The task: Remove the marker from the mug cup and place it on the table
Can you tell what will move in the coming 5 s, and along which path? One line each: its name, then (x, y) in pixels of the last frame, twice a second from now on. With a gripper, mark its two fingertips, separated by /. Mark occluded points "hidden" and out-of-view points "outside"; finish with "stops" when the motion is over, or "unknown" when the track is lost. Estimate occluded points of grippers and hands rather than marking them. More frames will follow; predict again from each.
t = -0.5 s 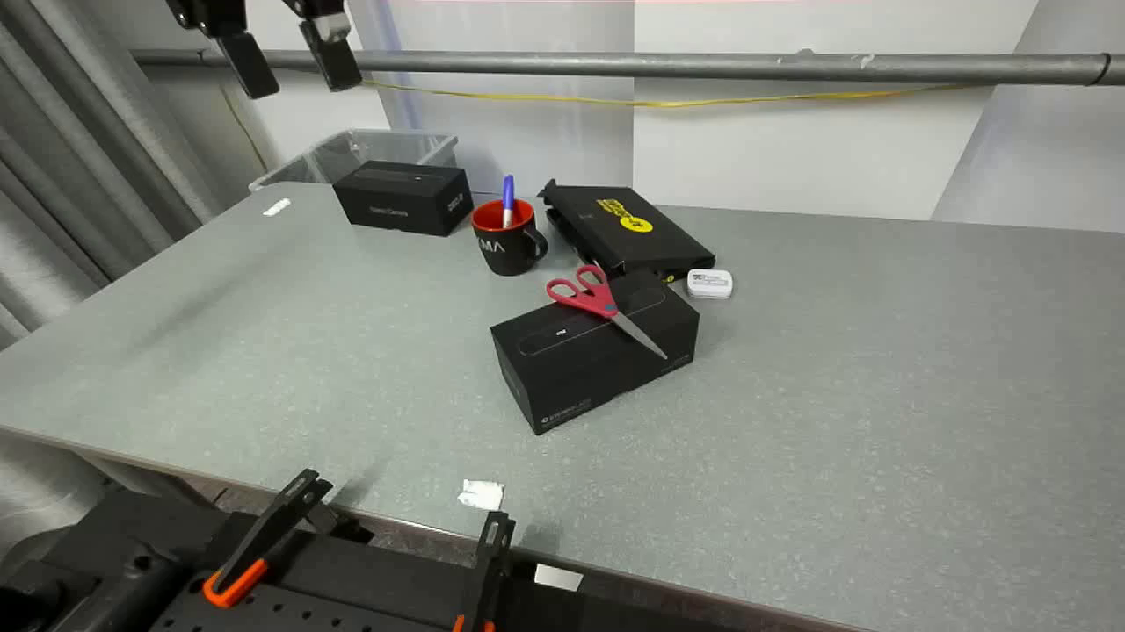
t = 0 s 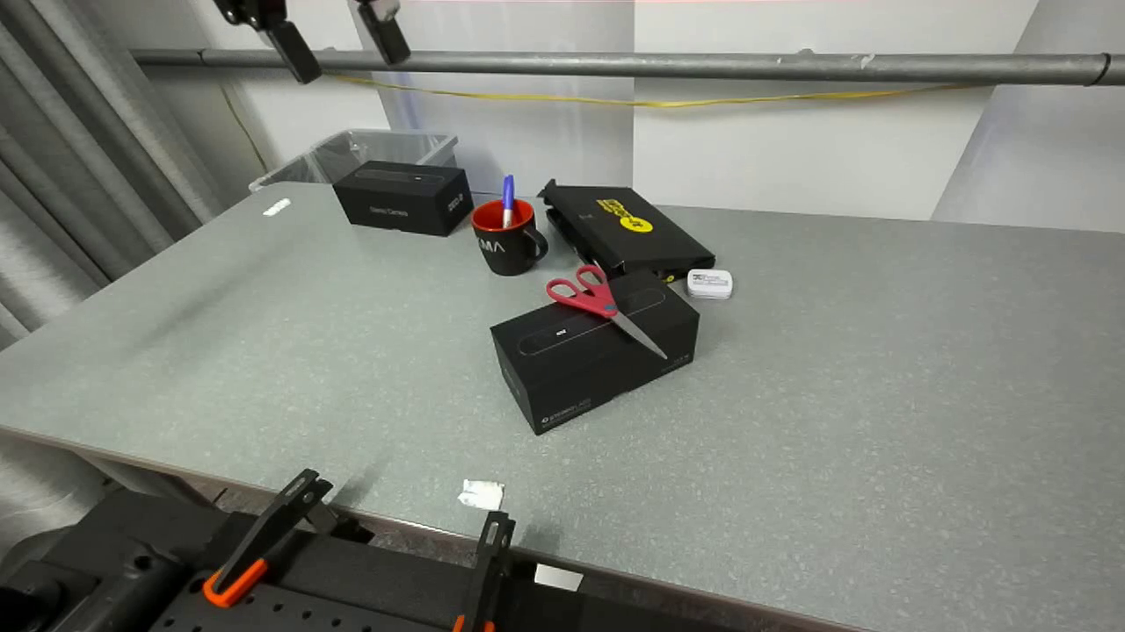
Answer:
gripper: (401, 57)/(319, 76) (476, 87)/(404, 96) (474, 84)/(401, 94) (514, 123)/(450, 134) (533, 152)/(476, 157) (536, 155)/(481, 160) (532, 173)/(479, 180) (533, 178)/(480, 186) (529, 183)/(489, 188) (515, 182)/(506, 183) (512, 162)/(505, 163)

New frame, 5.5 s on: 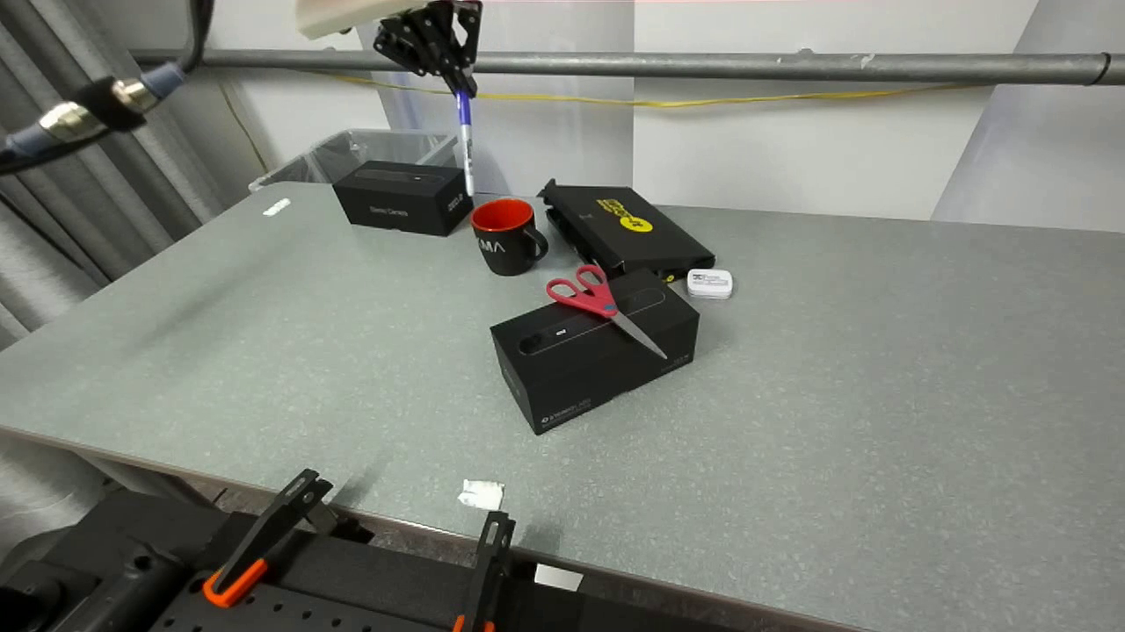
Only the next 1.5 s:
white marker with blue cap: (466, 142) (408, 238) (422, 297) (427, 307)
gripper: (470, 91)/(462, 94) (412, 193)/(403, 195) (430, 258)/(422, 260) (447, 247)/(411, 257)

